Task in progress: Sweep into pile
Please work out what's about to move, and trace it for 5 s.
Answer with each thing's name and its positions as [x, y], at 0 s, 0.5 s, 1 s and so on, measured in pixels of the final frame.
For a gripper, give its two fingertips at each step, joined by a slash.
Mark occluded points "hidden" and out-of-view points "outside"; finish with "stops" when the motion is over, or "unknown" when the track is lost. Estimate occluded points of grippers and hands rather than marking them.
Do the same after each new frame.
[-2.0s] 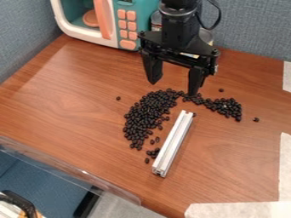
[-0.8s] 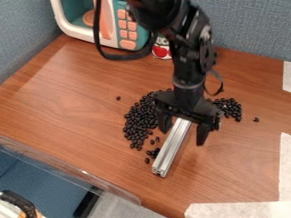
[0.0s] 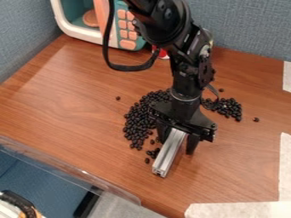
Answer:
silver aluminum bar: [173, 143] [184, 144] [216, 125] [261, 129] [273, 130] [275, 127] [265, 120] [245, 105] [207, 97] [186, 101] [205, 98]
black beans: [165, 113] [165, 113] [165, 113] [165, 113] [165, 113] [165, 113] [165, 113] [164, 113] [158, 113] [154, 114] [153, 114]
black robot gripper: [163, 144]/[189, 154] [176, 144]/[193, 152] [206, 124]/[226, 133] [249, 131]/[268, 140] [261, 133]/[280, 142] [263, 131]/[281, 138] [255, 123]/[272, 130] [235, 109]/[252, 114] [197, 102]/[215, 104] [177, 106]/[194, 106] [196, 101]/[214, 102]

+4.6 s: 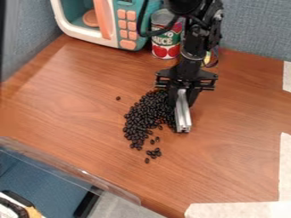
silver aluminum bar: [182, 102] [211, 96] [240, 91] hidden hidden hidden [239, 133] [210, 135] [181, 137] [172, 158] [171, 159]
black robot gripper: [173, 106]/[190, 106] [201, 100]/[220, 101] [229, 94]/[250, 96] outside outside outside [227, 136]/[246, 144] [199, 136]/[217, 146] [170, 136]/[188, 147] [162, 155]/[177, 167] [162, 155]/[175, 167]

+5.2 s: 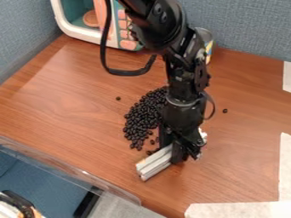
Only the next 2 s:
silver aluminum bar: [172, 154] [178, 135] [183, 133] [189, 131] [192, 129]
black robot gripper: [164, 151]/[175, 164] [170, 132]/[180, 145] [175, 131]/[187, 143] [180, 129]/[193, 141] [183, 129]/[197, 139]

